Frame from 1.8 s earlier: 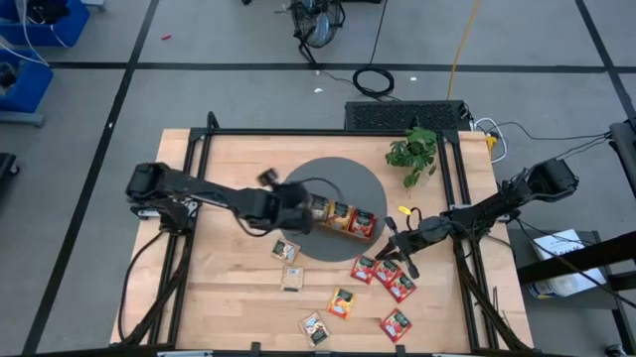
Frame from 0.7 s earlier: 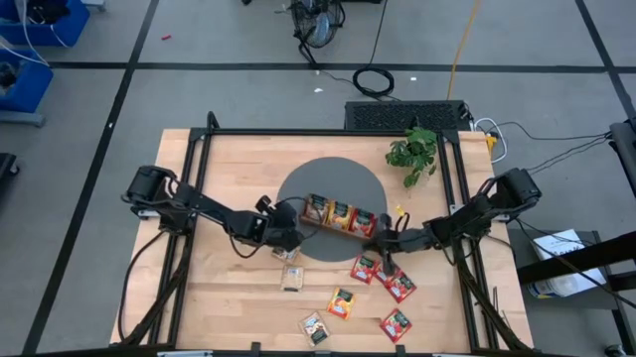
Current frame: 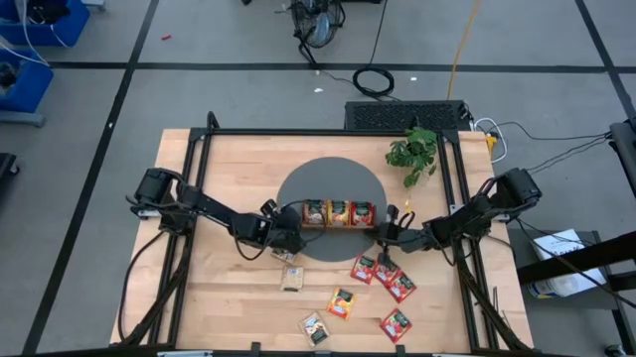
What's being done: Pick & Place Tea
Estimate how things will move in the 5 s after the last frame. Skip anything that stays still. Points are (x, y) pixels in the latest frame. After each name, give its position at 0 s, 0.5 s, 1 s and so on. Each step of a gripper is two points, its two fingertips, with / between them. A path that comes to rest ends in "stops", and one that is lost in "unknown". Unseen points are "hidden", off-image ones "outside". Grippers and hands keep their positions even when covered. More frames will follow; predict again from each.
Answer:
robot's left gripper: (297, 218)/(298, 220) (289, 217)/(289, 218) (321, 268)/(321, 268) (358, 273)/(358, 273) (356, 274)/(356, 274) (354, 278)/(354, 278) (356, 283)/(356, 284) (356, 283)/(356, 283) (357, 281)/(357, 281) (360, 277)/(360, 277) (363, 275)/(363, 275)
robot's right gripper: (362, 231)/(362, 231) (360, 242)/(360, 242) (372, 261)/(372, 261) (381, 262)/(381, 262) (384, 262)/(384, 262) (376, 263)/(376, 263) (373, 251)/(373, 251) (377, 261)/(376, 260) stops

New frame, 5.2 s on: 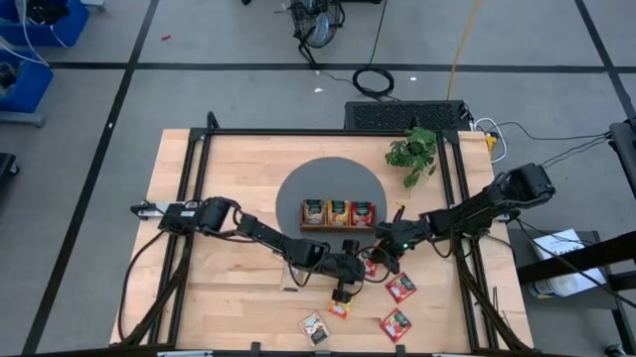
red tea packet: (368, 264) (370, 266) (371, 263) (363, 245) (362, 225) (362, 214) stops
robot's left gripper: (361, 276)/(361, 276) (361, 277)/(360, 279) (350, 279)/(349, 280) (327, 276)/(327, 278) (325, 280)/(325, 282) (325, 280)/(325, 282) (325, 280)/(325, 282) (325, 280)/(325, 282) (327, 285)/(327, 287) (334, 318)/(334, 321) (334, 314)/(334, 316)
robot's right gripper: (378, 263)/(379, 258) (381, 260)/(381, 260) (377, 264)/(377, 264) (361, 238)/(361, 238) (366, 211)/(366, 211) (367, 211)/(367, 211) (367, 214)/(367, 213) (363, 217)/(364, 207) (365, 254)/(363, 250) (369, 287)/(368, 286) (357, 295)/(357, 294)

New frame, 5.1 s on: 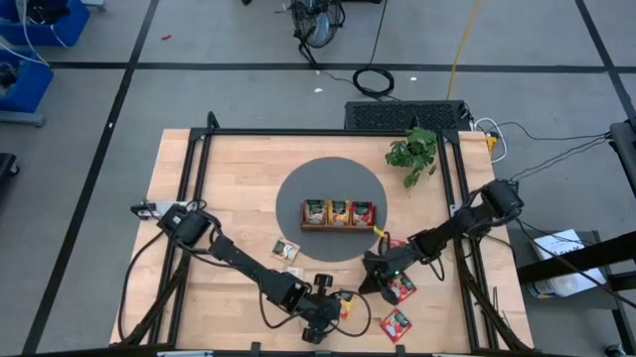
red tea packet: (393, 250) (393, 250) (393, 250) hidden (399, 249) (403, 247) stops
yellow tea packet: (342, 303) (346, 302) (350, 300) (352, 298) (352, 298) (354, 295) (356, 291) (358, 290) (360, 288) (357, 270) (349, 240)
robot's left gripper: (334, 313)/(334, 315) (337, 306)/(336, 308) (336, 302)/(336, 304) (336, 302)/(336, 304) (336, 302)/(336, 304) (338, 300)/(337, 302) (342, 295)/(342, 297) (348, 292)/(348, 294) (348, 290)/(348, 292) (332, 299)/(331, 301) (311, 304)/(311, 307)
robot's right gripper: (358, 294)/(358, 293) (360, 294)/(359, 290) (367, 297)/(367, 289) (374, 284)/(373, 275) (370, 289)/(371, 279) (370, 290)/(371, 281) (369, 293)/(370, 284) (362, 285)/(364, 275) (362, 283)/(362, 282) (360, 280)/(360, 280) (347, 239)/(347, 239)

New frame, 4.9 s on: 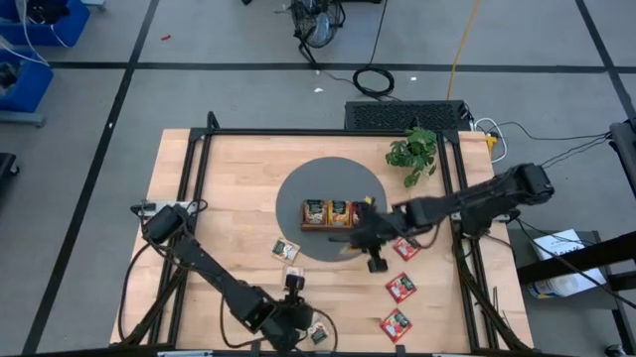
yellow tea packet: (352, 247) (338, 214) stops
beige tea packet with dark label: (285, 251) (285, 251) (285, 251) (285, 251) (285, 251) (285, 251) (288, 254) (292, 258) (296, 262) (302, 268) (308, 274)
robot's left gripper: (312, 306)/(312, 308) (309, 302)/(309, 305) (309, 302)/(309, 304) (309, 302)/(308, 304) (304, 299)/(304, 301) (291, 280)/(291, 282) (286, 257)/(287, 258) (294, 258)/(295, 260) (306, 270)/(307, 272) (309, 295)/(308, 297) (294, 276)/(295, 278)
robot's right gripper: (351, 251)/(351, 251) (338, 213)/(338, 213) (339, 212)/(339, 211) (336, 213)/(335, 205) (339, 218)/(339, 212) (352, 263)/(352, 262) (356, 260)/(356, 259) stops

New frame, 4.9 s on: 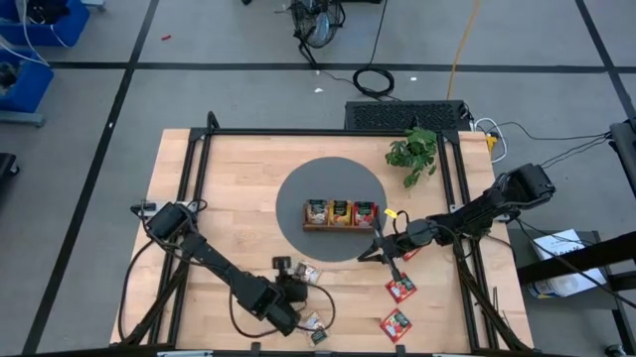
beige tea packet with dark label: (307, 274) (313, 276) (319, 279) (326, 282) stops
robot's left gripper: (300, 281)/(301, 283) (299, 269)/(300, 271) (311, 270)/(311, 271) (326, 270)/(326, 272) (335, 274)/(335, 276) (334, 296)/(334, 298) (335, 301)/(335, 303) (324, 294)/(324, 296) (316, 298)/(316, 300) (312, 303)/(312, 305) (329, 294)/(329, 296)
robot's right gripper: (356, 260)/(356, 259) (356, 258)/(356, 257) (356, 258)/(356, 258) (357, 268)/(357, 268) (352, 276)/(352, 276) (342, 277)/(341, 276) (331, 271)/(331, 271) (334, 276)/(334, 276) (336, 279)/(336, 279) stops

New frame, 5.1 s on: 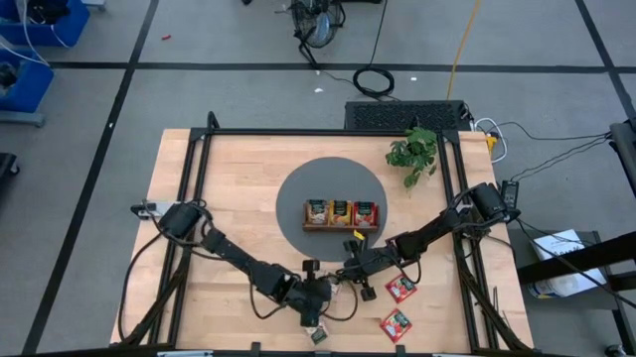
beige tea packet with dark label: (330, 285) (333, 285) (336, 287) (330, 290) (330, 290) (334, 298) (334, 300) (337, 299) (343, 296) (347, 296) (349, 296)
robot's left gripper: (328, 292)/(328, 294) (323, 291)/(323, 293) (327, 294)/(327, 296) (325, 296)/(325, 298) (324, 297)/(324, 299) (319, 292)/(319, 294) (323, 305)/(322, 307) (326, 297)/(326, 299) (327, 294)/(327, 296) (331, 293)/(331, 295) (333, 291)/(333, 293)
robot's right gripper: (338, 280)/(338, 280) (339, 285)/(338, 280) (347, 284)/(345, 274) (348, 284)/(345, 274) (348, 284)/(345, 274) (348, 285)/(345, 275) (355, 294)/(351, 284) (355, 294)/(352, 285) (361, 296)/(359, 286) (358, 294)/(357, 285) (366, 295)/(366, 287)

